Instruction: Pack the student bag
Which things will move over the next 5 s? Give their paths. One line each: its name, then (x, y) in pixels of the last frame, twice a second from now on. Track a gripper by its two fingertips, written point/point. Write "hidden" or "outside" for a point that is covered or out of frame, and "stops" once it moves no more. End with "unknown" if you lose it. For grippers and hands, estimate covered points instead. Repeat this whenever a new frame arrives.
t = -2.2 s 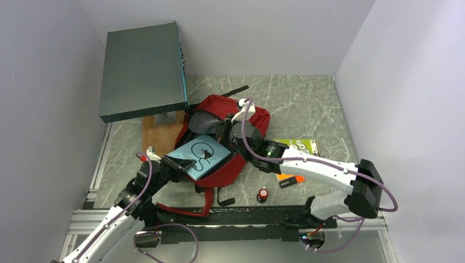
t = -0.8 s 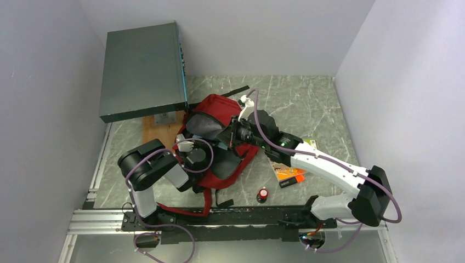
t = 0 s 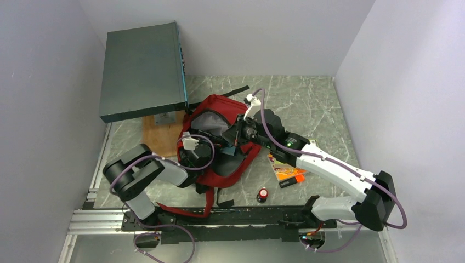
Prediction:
robot's left gripper: (223, 144)/(226, 130) (222, 146)/(227, 134) (219, 148)/(223, 142) (215, 150)/(225, 137) (212, 151)/(223, 146) (198, 153)/(210, 157) (237, 144)/(250, 151) (272, 137)/(287, 141) (267, 142)/(283, 143) (269, 145)/(285, 147) (271, 148)/(280, 149)
robot's right gripper: (223, 133)/(223, 133) (224, 133)/(224, 133) (225, 133)/(225, 133) (227, 132)/(227, 132) (226, 137)/(228, 136) (239, 147)/(258, 140) (296, 137)/(312, 147) (308, 142)/(320, 156) (308, 138)/(319, 152) stops

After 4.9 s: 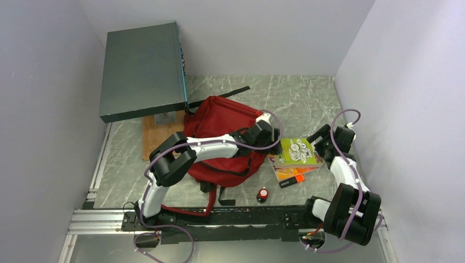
lime green book: (296, 153) (296, 153) (297, 152) (297, 151) (291, 148) (265, 150) (233, 160) (224, 158) (215, 156) (214, 151) (215, 148)
robot's left gripper: (267, 149)/(281, 150) (274, 148)/(286, 149) (269, 151)/(282, 148) (275, 150)/(286, 147) (278, 142)/(279, 142) (254, 139)/(255, 139) (205, 154)/(207, 154) (196, 152)/(197, 152) (192, 150)/(194, 150) (189, 146)/(190, 146) (188, 145)/(191, 145)
robot's right gripper: (309, 139)/(320, 152) (309, 139)/(320, 152) (309, 138)/(320, 152) (309, 139)/(320, 152) (303, 138)/(318, 150) (278, 122)/(297, 126) (244, 139)/(256, 138) (237, 144)/(240, 141) (229, 149)/(231, 144) (227, 150)/(228, 146) (226, 149)/(225, 149)

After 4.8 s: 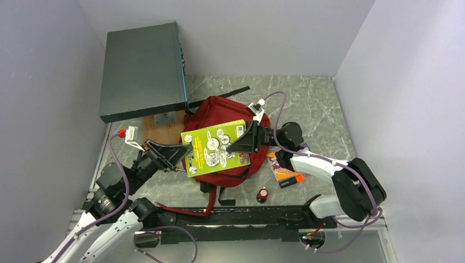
lime green book: (215, 148) (216, 149) (209, 148) (183, 151) (155, 158) (148, 164) (164, 160) (180, 157) (194, 154) (200, 150) (206, 146)
robot's left gripper: (190, 144)/(191, 144) (185, 149)/(193, 149) (204, 155)/(205, 156) (173, 155)/(176, 155) (144, 167)/(148, 166) (144, 173)/(148, 172) (153, 173)/(157, 172) (171, 172)/(173, 170) (192, 158)/(194, 155) (203, 151)/(204, 149) (216, 142)/(217, 139)
robot's right gripper: (226, 149)/(224, 148) (227, 149)/(226, 149) (226, 148)/(224, 149) (230, 139)/(240, 136) (204, 174)/(215, 159) (211, 168)/(215, 162) (213, 157)/(213, 157) (212, 140)/(212, 140) (211, 139)/(211, 139) (216, 137)/(216, 137) (212, 142)/(213, 142)

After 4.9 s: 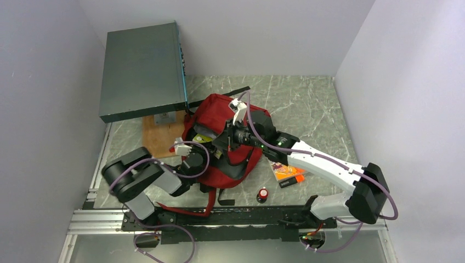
lime green book: (206, 146) (210, 144) (214, 143) (216, 142) hidden hidden hidden hidden hidden hidden hidden
robot's left gripper: (215, 143)/(216, 140) (221, 133)/(222, 130) (223, 146)/(228, 129) (220, 151)/(228, 136) (214, 148)/(224, 139) (200, 148)/(212, 150) (235, 151)/(248, 158) (263, 158)/(279, 161) (263, 169)/(279, 168) (266, 169)/(282, 166) (272, 167)/(278, 165)
robot's right gripper: (213, 142)/(213, 142) (216, 136)/(216, 136) (219, 132)/(219, 132) (223, 131)/(223, 131) (226, 131)/(229, 131) (237, 131)/(254, 127) (292, 128)/(309, 136) (297, 136)/(313, 145) (297, 142)/(313, 151) stops

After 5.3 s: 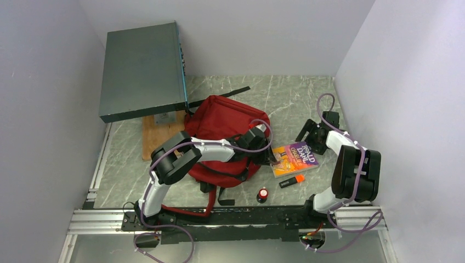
orange and purple Roald Dahl book: (294, 159) (293, 156) (291, 156) (281, 155) (271, 155) (261, 154) (261, 153) (255, 146) (239, 140) (202, 131) (169, 150)
robot's left gripper: (270, 164)/(276, 162) (272, 154)/(279, 154) (272, 151)/(280, 151) (246, 146)/(259, 146) (232, 142)/(249, 144) (246, 150)/(252, 151) (253, 150)/(254, 150) (246, 142)/(248, 142) (241, 139)/(243, 139) (195, 128)/(197, 128) (158, 154)/(160, 153)
robot's right gripper: (296, 141)/(310, 150) (294, 143)/(307, 151) (292, 143)/(304, 151) (272, 145)/(283, 152) (268, 146)/(278, 153) (267, 146)/(278, 153) (267, 146)/(278, 153) (272, 139)/(286, 145) (270, 139)/(284, 143) (245, 145)/(258, 139) (207, 176)/(215, 161)

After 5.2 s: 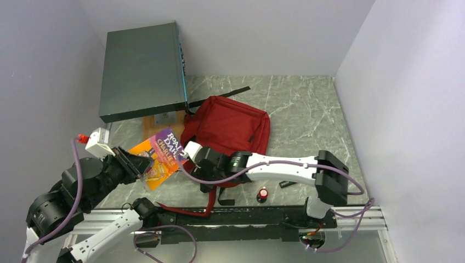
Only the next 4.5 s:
orange and purple Roald Dahl book: (157, 158) (157, 164) (186, 164) (204, 151) (213, 142) (217, 138) (219, 138) stops
robot's left gripper: (151, 158)/(152, 158) (150, 164)/(152, 163) (176, 165)/(177, 164) (198, 153)/(199, 151) (209, 138)/(210, 137) (216, 131)/(218, 127) (215, 142)/(219, 134) (218, 142)/(223, 134) (215, 148)/(226, 137) (199, 155)/(212, 152)
robot's right gripper: (205, 177)/(214, 163) (217, 154)/(217, 154) (217, 131)/(217, 131) (215, 131)/(215, 131) (219, 133)/(219, 133) (223, 130)/(223, 130) (225, 131)/(225, 131) (225, 131)/(225, 131) (226, 132)/(226, 132) (218, 145)/(225, 142)

